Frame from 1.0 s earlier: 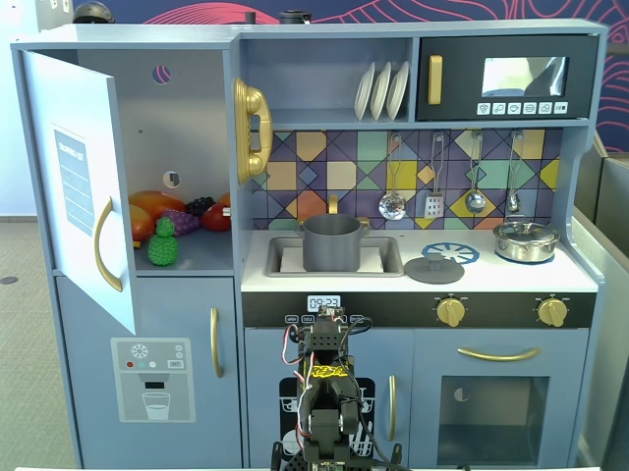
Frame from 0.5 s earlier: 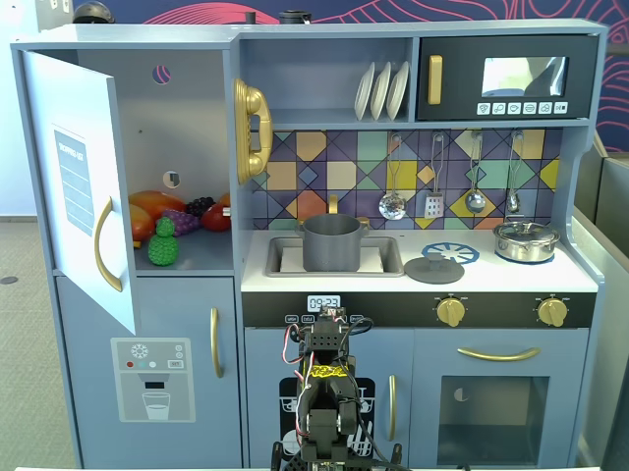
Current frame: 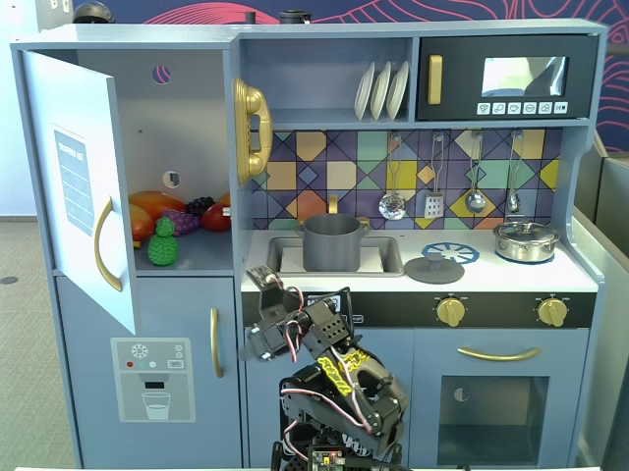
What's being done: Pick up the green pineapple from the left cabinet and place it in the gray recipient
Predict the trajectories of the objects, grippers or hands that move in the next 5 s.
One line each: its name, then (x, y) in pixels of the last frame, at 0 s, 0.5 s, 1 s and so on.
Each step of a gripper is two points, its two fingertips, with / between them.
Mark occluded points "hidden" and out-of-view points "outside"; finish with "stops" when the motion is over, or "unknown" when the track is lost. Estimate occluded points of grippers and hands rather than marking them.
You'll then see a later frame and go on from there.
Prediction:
green toy pineapple: (163, 243) (163, 243) (163, 243) (163, 243) (163, 243) (163, 243) (163, 243) (163, 243) (168, 244) (191, 237) (239, 208)
black robot gripper: (240, 355)/(247, 350) (212, 328)/(230, 320) (185, 301)/(213, 289) (157, 274)/(197, 258) (148, 275)/(186, 259) (141, 266)/(179, 251) (135, 262)/(175, 247) (132, 257)/(173, 243) (149, 254)/(178, 244) (174, 248)/(202, 237) (221, 217)/(250, 210)

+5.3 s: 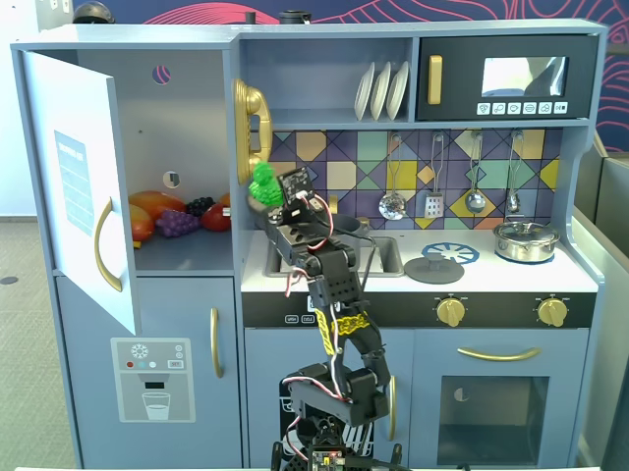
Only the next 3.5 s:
black robot gripper: (249, 199)/(279, 193) (285, 196)/(315, 194) (313, 195)/(343, 197) (307, 203)/(343, 206) (295, 206)/(342, 210) (294, 228)/(336, 229) (311, 284)/(328, 282) (322, 331)/(331, 331)

